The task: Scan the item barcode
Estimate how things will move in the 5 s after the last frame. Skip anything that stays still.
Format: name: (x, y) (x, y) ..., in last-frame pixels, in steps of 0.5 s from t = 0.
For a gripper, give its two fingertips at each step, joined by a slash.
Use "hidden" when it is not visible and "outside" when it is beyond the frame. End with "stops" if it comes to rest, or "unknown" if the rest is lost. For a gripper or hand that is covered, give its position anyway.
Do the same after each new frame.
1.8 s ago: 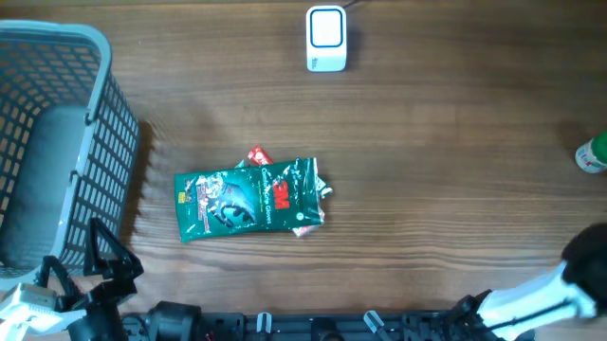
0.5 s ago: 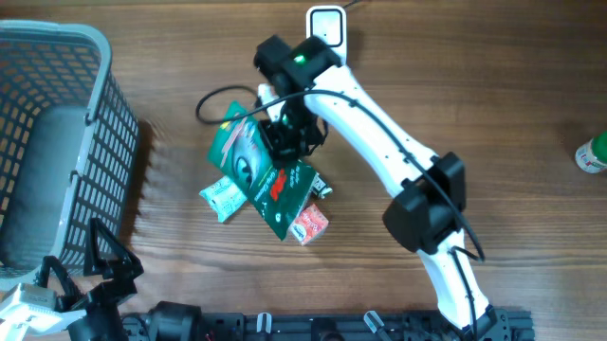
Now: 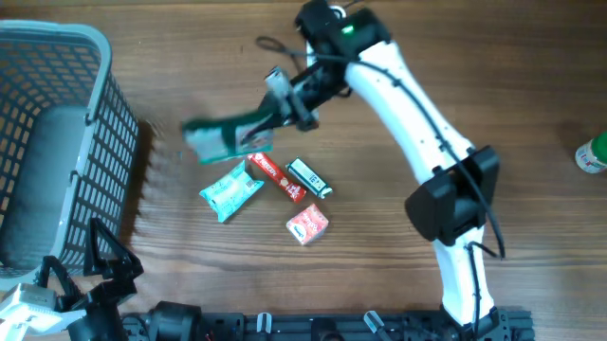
green 3M gloves packet: (229, 135) (281, 129) (284, 116) (332, 89) (341, 83) (341, 82) (574, 138) (560, 113) stops
green and white gum pack: (309, 178) (309, 178) (309, 178) (309, 178) (309, 178) (309, 178) (309, 178) (309, 178) (309, 178) (315, 176) (322, 174)
robot's right gripper: (247, 132)/(247, 133) (305, 113)/(305, 113) (298, 112)/(298, 112) (350, 109)/(350, 109) (318, 41)/(319, 42) (358, 90)/(358, 90) (603, 130)/(605, 133) (503, 39)/(539, 69) (312, 195)/(342, 167) (309, 180)/(316, 174) (322, 179)/(336, 169)

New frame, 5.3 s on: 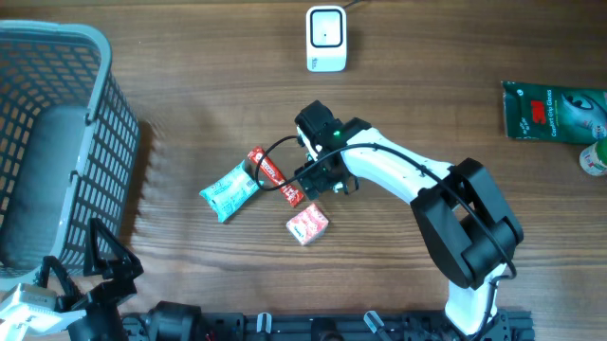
green and white gum pack: (325, 172) (327, 170) (294, 193) hidden (358, 9) (367, 33) (528, 137) (563, 163) stops
robot's right gripper: (311, 188)/(346, 166) (327, 178)/(336, 173) (297, 203)/(301, 200) (310, 196)/(314, 190) (360, 23)/(367, 20) (371, 40)/(376, 36) (551, 151)/(559, 156) (376, 117)/(420, 127) (306, 227)/(336, 227) (318, 225)/(322, 225) (306, 221)/(325, 226)

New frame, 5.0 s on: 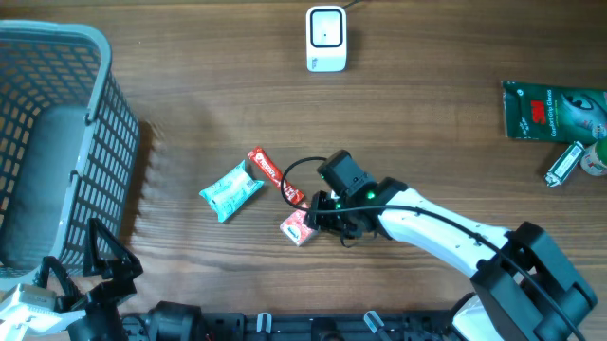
small pink tissue pack: (301, 225) (291, 237) (279, 222) hidden hidden hidden (559, 114) stops
red coffee stick sachet: (275, 176) (273, 173) (272, 171) (272, 171) (272, 171) (272, 171) (272, 171) (271, 172) (269, 174) (307, 168) (317, 133)
robot's right gripper: (306, 221)/(325, 226) (264, 206)/(264, 204) (294, 236)/(292, 233) (333, 72)/(336, 70) (315, 20)/(314, 18) (521, 2)/outside (499, 59)/(530, 84) (274, 172)/(295, 146) (267, 169)/(270, 167) (301, 167)/(302, 168) (312, 129)/(312, 129)

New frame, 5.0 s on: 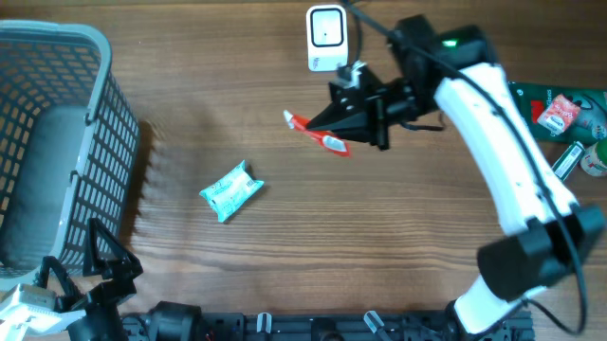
red coffee stick sachet: (317, 133) (328, 63) (331, 23) (384, 64) (508, 141) (533, 157) stops
light teal wipes packet: (231, 191) (231, 191) (231, 191) (231, 191) (231, 191) (231, 191) (231, 191) (233, 189) (237, 184) stops
robot's right gripper: (312, 129)/(312, 129) (392, 55)/(392, 55) (341, 4)/(341, 5) (368, 31)/(368, 31) (533, 128)/(544, 144) (275, 129)/(315, 145) (235, 171)/(260, 141) (224, 174)/(234, 163) (248, 199)/(274, 189) (240, 179)/(261, 175) (249, 187)/(250, 187)

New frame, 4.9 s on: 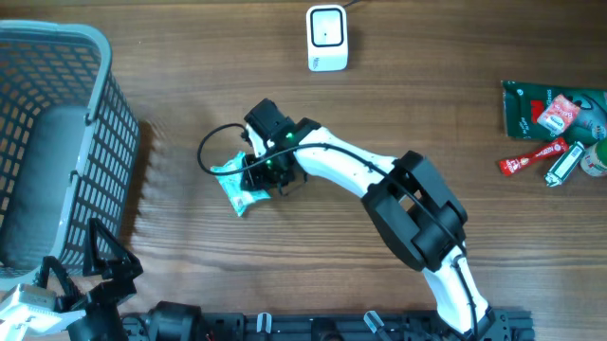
light teal wipes packet: (241, 183) (302, 147) (369, 165) (344, 91) (323, 30) (431, 53) hidden (513, 113) stops
robot's right gripper: (242, 188)/(257, 185) (306, 141)/(309, 140) (387, 182)/(390, 182) (347, 5)/(350, 4) (315, 28)/(316, 26) (473, 14)/(475, 13) (546, 65)/(576, 84) (568, 87)/outside (393, 156)/(456, 129) (409, 166)/(468, 144) (438, 171)/(493, 164)

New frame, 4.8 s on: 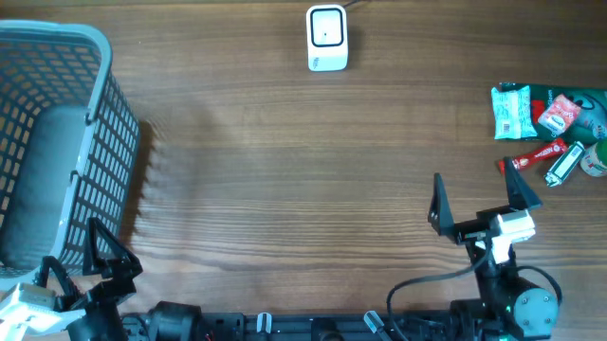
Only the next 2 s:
robot's left gripper: (61, 240)/(100, 206) (61, 240)/(100, 206) (59, 243)/(99, 208) (157, 178)/(205, 174) (171, 181)/(219, 183)
robot's right gripper: (439, 172)/(503, 157) (448, 171)/(498, 174) stops

